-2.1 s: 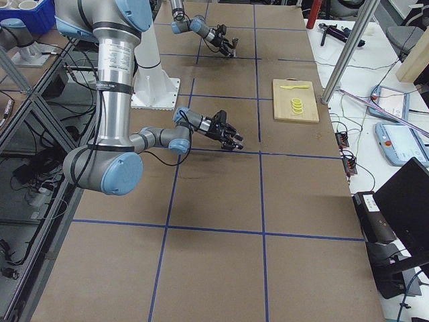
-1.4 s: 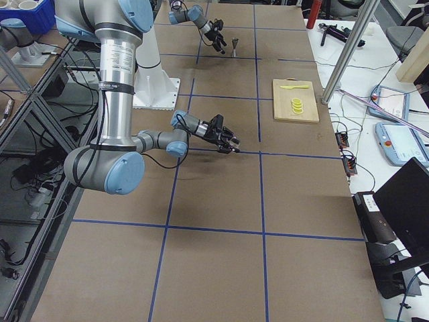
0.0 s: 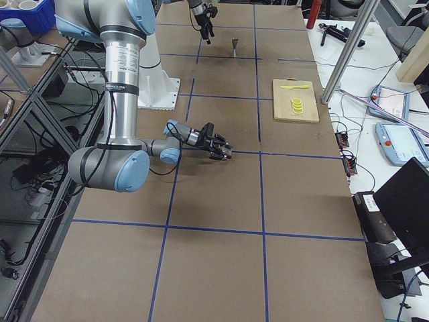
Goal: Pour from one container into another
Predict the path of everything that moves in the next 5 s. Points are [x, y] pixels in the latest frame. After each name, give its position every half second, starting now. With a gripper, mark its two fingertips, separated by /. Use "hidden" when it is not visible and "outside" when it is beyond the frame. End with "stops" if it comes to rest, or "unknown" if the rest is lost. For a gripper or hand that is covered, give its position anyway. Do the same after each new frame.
robot's left gripper: [212, 39]/[208, 46] [211, 38]/[207, 45] [211, 39]/[207, 45] [211, 39]/[207, 45] [211, 39]/[207, 45] [211, 38]/[207, 45] [211, 38]/[207, 44] [211, 38]/[206, 44] [212, 38]/[207, 43] [216, 35]/[211, 41] [223, 29]/[216, 35]
robot's right gripper: [233, 150]/[232, 158] [231, 146]/[229, 160] [231, 145]/[229, 159] [231, 144]/[229, 158] [231, 145]/[230, 158] [230, 143]/[229, 157] [225, 139]/[224, 153] [212, 137]/[212, 151] [199, 141]/[200, 155] [191, 139]/[191, 154] [196, 140]/[196, 154]

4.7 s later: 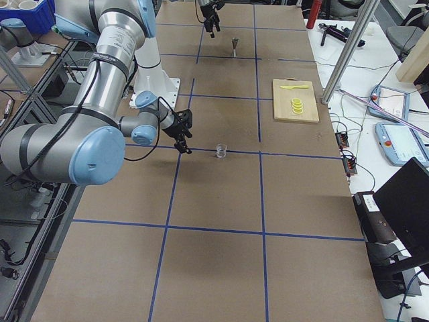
robot's left gripper: [218, 33]/[212, 39] [226, 25]/[220, 31] [244, 9]/[237, 17] outside/[250, 4] outside/[246, 3] outside/[243, 2] stops
robot's right gripper: [191, 139]/[191, 153] [200, 141]/[201, 155] [209, 141]/[212, 157] [213, 159]/[216, 178] [219, 174]/[221, 195] [227, 183]/[227, 205] [237, 197]/[235, 221] [242, 202]/[239, 226] [243, 200]/[241, 224] [243, 200]/[241, 224] [246, 203]/[244, 227]

